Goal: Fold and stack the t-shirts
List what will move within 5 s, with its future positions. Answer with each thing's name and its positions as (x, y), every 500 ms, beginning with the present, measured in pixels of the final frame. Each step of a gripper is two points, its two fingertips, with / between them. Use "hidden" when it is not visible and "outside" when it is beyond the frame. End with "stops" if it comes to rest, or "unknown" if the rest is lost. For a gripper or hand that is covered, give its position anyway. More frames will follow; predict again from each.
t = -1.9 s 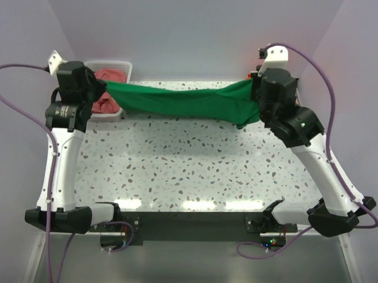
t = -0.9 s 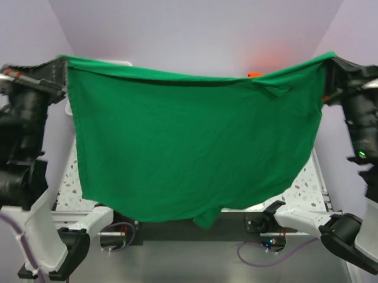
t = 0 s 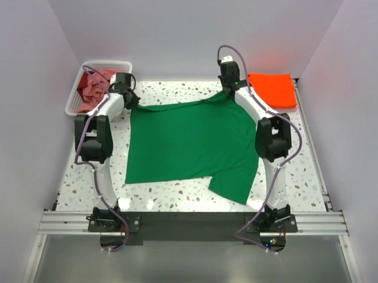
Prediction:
robot's left gripper: (136, 103)/(136, 103) (137, 96)/(137, 96) (135, 104)/(135, 104) (134, 108)/(134, 108) (133, 117)/(133, 117) (132, 117)/(132, 117) (129, 122)/(132, 120) (130, 117)/(147, 108) (139, 124)/(155, 117) stops
robot's right gripper: (233, 86)/(233, 86) (234, 85)/(234, 85) (238, 97)/(238, 97) (243, 103)/(243, 103) (238, 122)/(238, 122) (241, 134)/(241, 134) (233, 145)/(243, 146) (221, 129)/(240, 132) (209, 138)/(226, 140) (221, 138)/(222, 138) (220, 136)/(220, 136)

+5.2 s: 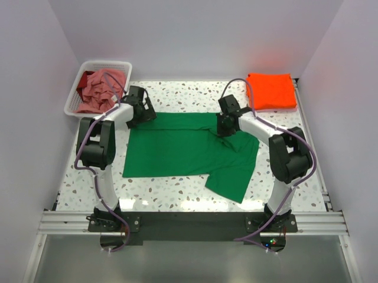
robot's left gripper: (136, 126)/(153, 118) (136, 126)/(153, 118) (135, 126)/(151, 119) (134, 125)/(150, 118) (135, 121)/(151, 115) (137, 116)/(155, 110) (118, 167)/(134, 154) (121, 177)/(128, 170) (121, 175)/(128, 169) (125, 168)/(125, 168) (125, 168)/(125, 168)
robot's right gripper: (219, 136)/(219, 136) (210, 137)/(222, 138) (220, 128)/(238, 131) (230, 114)/(247, 117) (232, 113)/(248, 116) (229, 114)/(246, 116) (228, 138)/(246, 140) (231, 139)/(249, 141) (232, 143)/(250, 144) (228, 149)/(247, 148) (212, 189)/(229, 180)

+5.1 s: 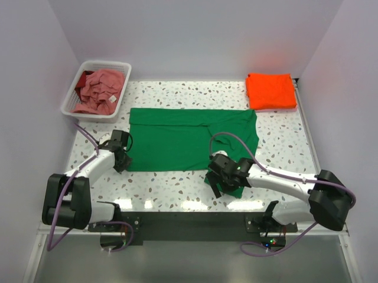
green t-shirt: (193, 144) (193, 144) (193, 143) (192, 138) (192, 132) (193, 130) stops
robot's left gripper: (125, 168)/(125, 168) (125, 168)/(125, 168) (126, 166)/(126, 166) (128, 154)/(128, 154) (128, 139)/(128, 139) (128, 129)/(128, 129) (129, 126)/(129, 126) (131, 121)/(131, 121) (126, 124)/(139, 115) (139, 122)/(156, 113) (135, 143)/(152, 134)
robot's right gripper: (218, 193)/(234, 185) (227, 190)/(235, 188) (232, 188)/(232, 188) (234, 154)/(234, 154) (237, 135)/(237, 135) (235, 124)/(235, 124) (234, 118)/(234, 118) (234, 117)/(234, 117) (227, 114)/(240, 112) (217, 121)/(235, 122) (207, 124)/(223, 128)

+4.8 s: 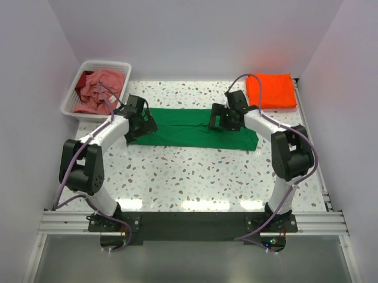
green t-shirt: (193, 128) (193, 128) (193, 128) (192, 128) (190, 129) (183, 139) (178, 148) (177, 151) (177, 152) (177, 152) (187, 140)
robot's left gripper: (137, 140)/(154, 131) (132, 147)/(149, 138) (133, 139)/(151, 130) (142, 118)/(158, 112) (139, 128)/(156, 122) (144, 165)/(162, 157) (159, 189)/(177, 180) (152, 175)/(170, 167) (141, 170)/(160, 162) (141, 171)/(160, 164) (143, 173)/(161, 166)
robot's right gripper: (209, 126)/(226, 129) (200, 115)/(215, 120) (205, 109)/(221, 115) (224, 135)/(241, 141) (222, 128)/(239, 133) (207, 110)/(224, 113) (183, 106)/(199, 107) (182, 115)/(199, 114) (183, 129)/(201, 126) (181, 138)/(199, 135) (191, 124)/(208, 123)

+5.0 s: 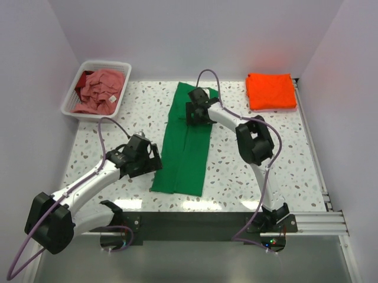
green t-shirt: (187, 140) (192, 132) (192, 132) (192, 133) (191, 138) (191, 139) (191, 142) (192, 143) (193, 134) (193, 127) (193, 124)
robot's left gripper: (143, 173)/(162, 166) (152, 179)/(168, 175) (160, 177)/(164, 176) (162, 179)/(162, 179) (165, 188)/(165, 188) (165, 189)/(165, 189) (164, 192)/(164, 192) (167, 191)/(167, 191) (176, 162)/(176, 162) (173, 136)/(173, 136) (173, 123)/(173, 123)
robot's right gripper: (192, 123)/(209, 122) (194, 119)/(211, 117) (196, 121)/(213, 119) (207, 144)/(225, 144) (203, 188)/(219, 188) (206, 190)/(215, 191) (212, 197)/(212, 197) (209, 194)/(209, 194) (203, 167)/(203, 167) (206, 142)/(206, 142) (208, 130)/(208, 130)

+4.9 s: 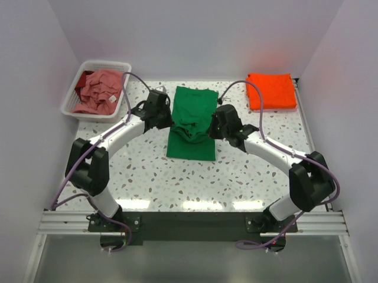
green t-shirt: (193, 124) (193, 123) (193, 123) (193, 123) (193, 123) (193, 123) (193, 123) (193, 124) (193, 129) (194, 142) (195, 149)
robot's left gripper: (173, 123)/(173, 123) (174, 122)/(174, 122) (175, 121)/(175, 121) (166, 123)/(182, 118) (160, 133)/(177, 127) (159, 154)/(172, 150) (167, 152)/(170, 151) (170, 152)/(170, 152) (170, 154)/(170, 154) (173, 178)/(173, 178) (170, 188)/(170, 188)
robot's right gripper: (208, 131)/(208, 131) (209, 127)/(209, 127) (209, 126)/(209, 126) (202, 123)/(217, 126) (205, 131)/(222, 133) (209, 153)/(225, 157) (207, 154)/(222, 158) (208, 155)/(218, 158) (211, 158)/(211, 158) (214, 182)/(214, 182) (220, 191)/(220, 191)

